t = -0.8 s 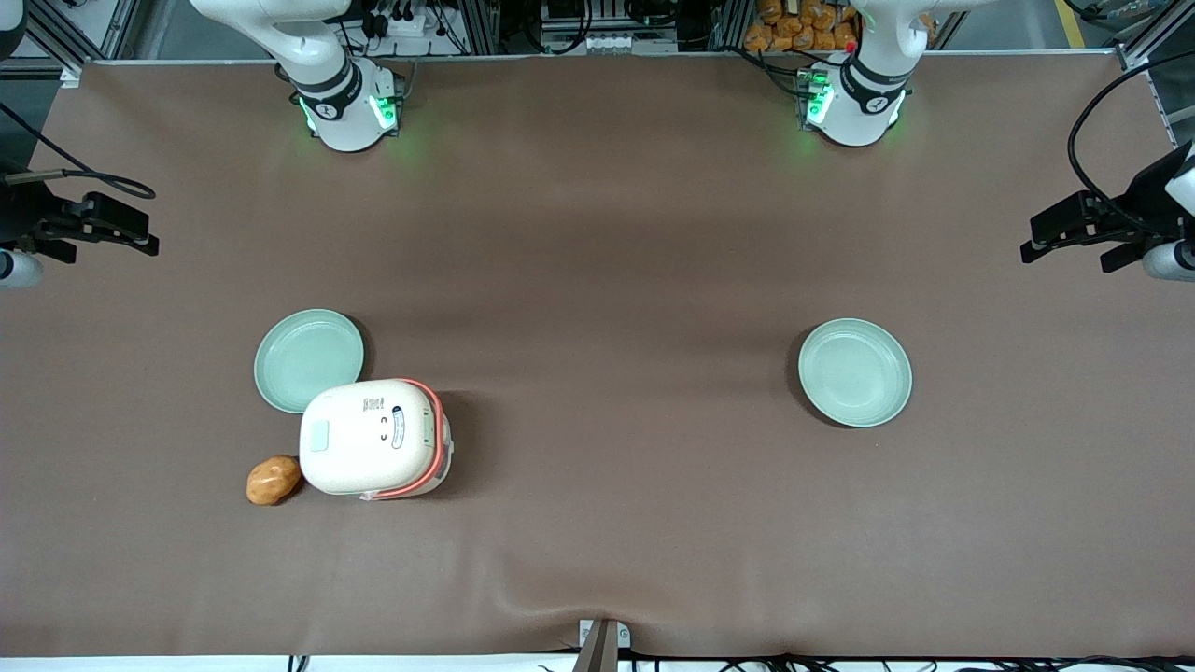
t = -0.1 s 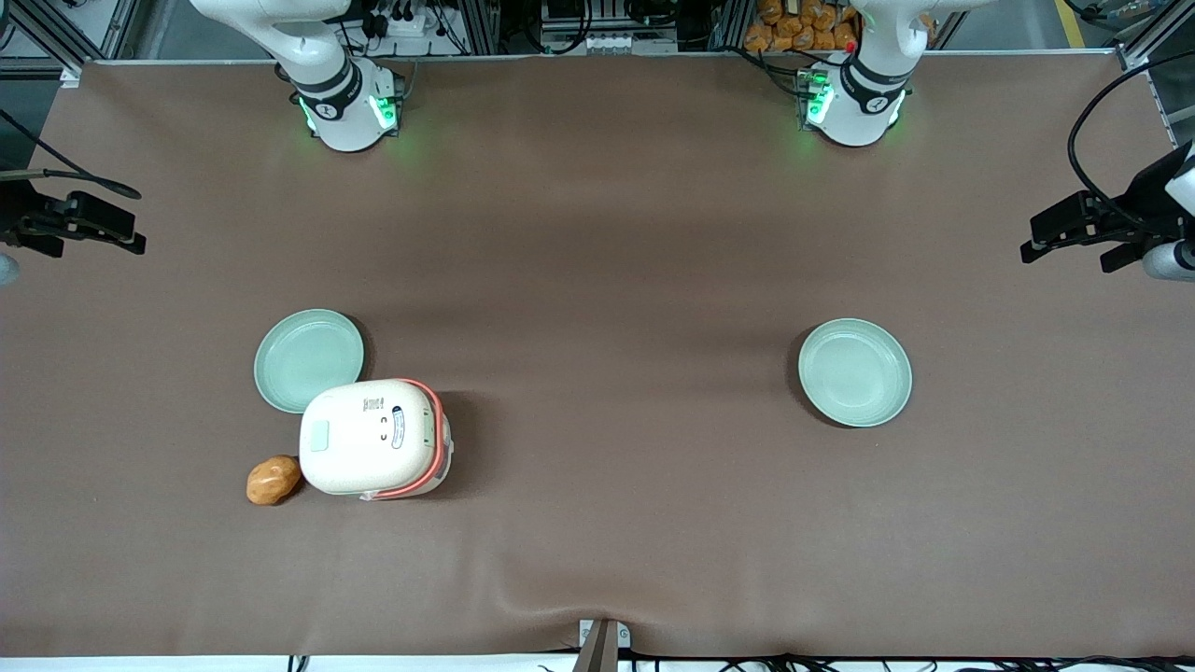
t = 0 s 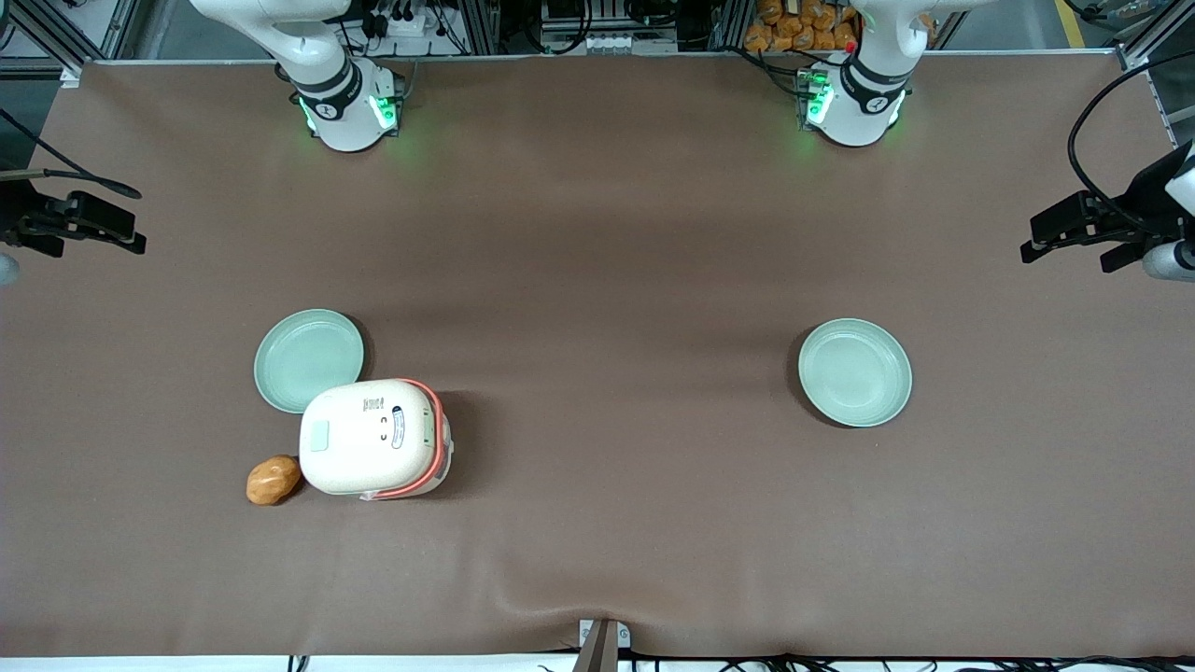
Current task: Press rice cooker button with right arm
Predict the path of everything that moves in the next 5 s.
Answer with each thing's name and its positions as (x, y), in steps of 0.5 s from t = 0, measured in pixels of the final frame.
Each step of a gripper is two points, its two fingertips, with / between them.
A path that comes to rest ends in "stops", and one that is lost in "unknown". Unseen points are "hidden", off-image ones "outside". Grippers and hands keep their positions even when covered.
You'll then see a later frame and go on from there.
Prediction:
gripper: (69, 252)/(144, 248) (80, 253)/(154, 248) (113, 292)/(188, 283) (233, 354)/(271, 348) (298, 404)/(312, 402) (310, 434)/(324, 431) stops

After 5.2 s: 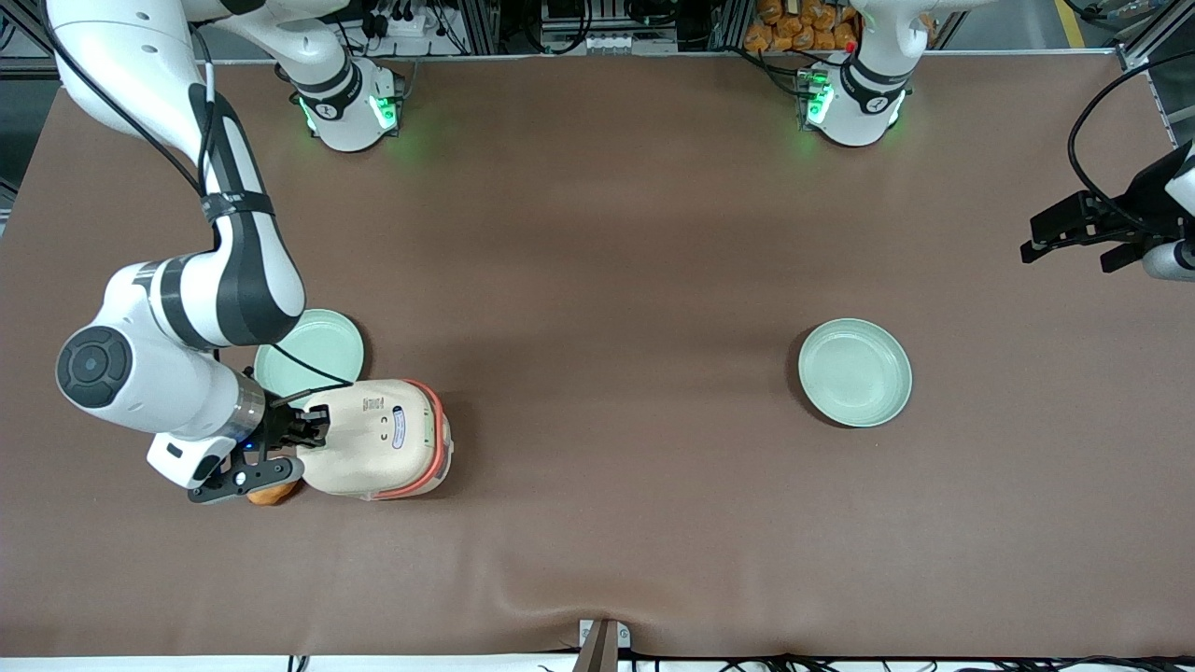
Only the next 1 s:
white rice cooker lid: (368, 437) (360, 428) (393, 415)
gripper: (314, 441)/(324, 439) (269, 406)/(301, 397) (174, 321)/(243, 302)

